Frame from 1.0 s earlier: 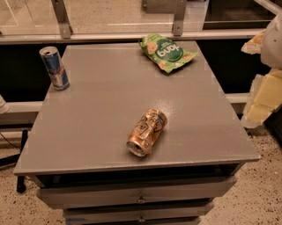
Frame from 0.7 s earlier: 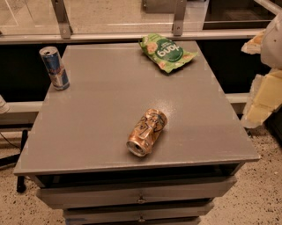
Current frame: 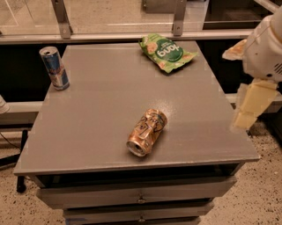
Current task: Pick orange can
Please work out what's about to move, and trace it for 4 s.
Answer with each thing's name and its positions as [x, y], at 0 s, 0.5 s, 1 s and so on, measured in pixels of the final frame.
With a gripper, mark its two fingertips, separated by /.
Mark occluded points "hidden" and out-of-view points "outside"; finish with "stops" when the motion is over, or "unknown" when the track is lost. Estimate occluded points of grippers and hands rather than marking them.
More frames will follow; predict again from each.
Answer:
orange can: [147, 133] [147, 133] [147, 133] [147, 133] [147, 133] [145, 132] [145, 121] [144, 103] [144, 86]
robot gripper: [223, 56]/[234, 131] [186, 71]/[211, 141] [157, 81]/[194, 146] [140, 89]/[181, 152] [126, 96]/[170, 159] [130, 112]/[155, 152] [132, 107]/[149, 138] [134, 91]/[147, 119] [136, 76]/[145, 100]

